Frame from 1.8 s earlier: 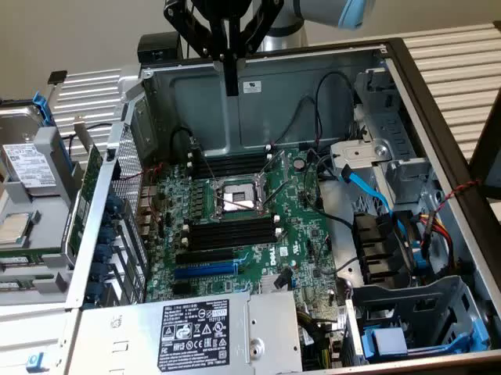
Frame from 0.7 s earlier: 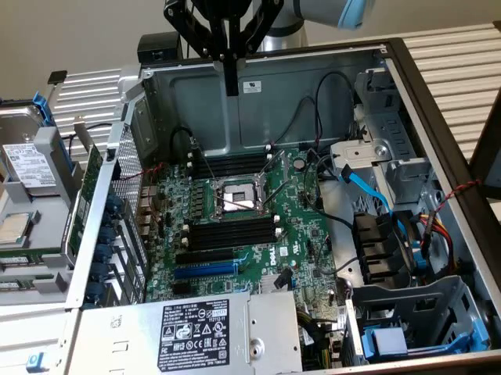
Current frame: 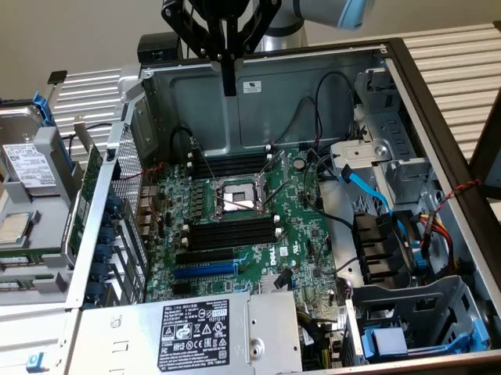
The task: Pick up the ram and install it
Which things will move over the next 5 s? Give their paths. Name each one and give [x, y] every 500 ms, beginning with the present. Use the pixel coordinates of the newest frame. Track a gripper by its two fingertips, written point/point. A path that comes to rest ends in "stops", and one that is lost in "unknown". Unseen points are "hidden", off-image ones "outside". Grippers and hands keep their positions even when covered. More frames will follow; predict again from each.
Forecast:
black two-finger gripper: [228, 96]/[233, 95] [219, 97]/[225, 96] [208, 99]/[214, 98] [193, 101]/[199, 100] [178, 103]/[184, 102] [162, 105]/[168, 104] [144, 109]/[150, 108] [125, 112]/[131, 111] [106, 115]/[112, 114] [86, 118]/[92, 118] [67, 122]/[73, 121]

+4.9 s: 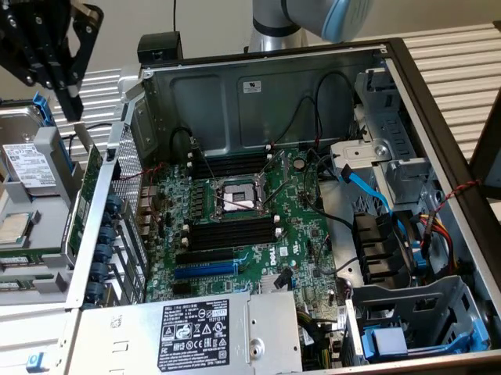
black two-finger gripper: [70, 121]/[77, 120] [53, 124]/[59, 123] [36, 127]/[42, 126] [18, 129]/[24, 129] [1, 132]/[7, 131] outside outside outside outside outside outside

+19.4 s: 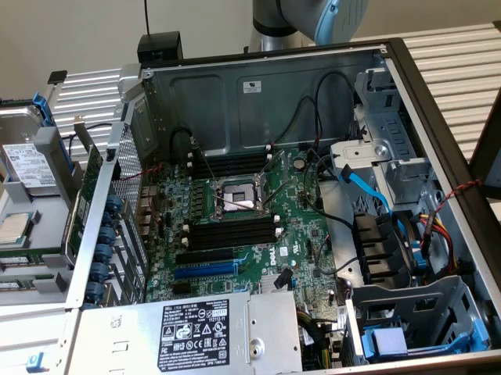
black two-finger gripper: outside outside outside outside [0, 248]/[5, 226] [1, 254]/[8, 232] [3, 259]/[12, 237] [6, 264]/[15, 242] [10, 269]/[19, 247] [14, 273]/[23, 254] [18, 278]/[26, 258]

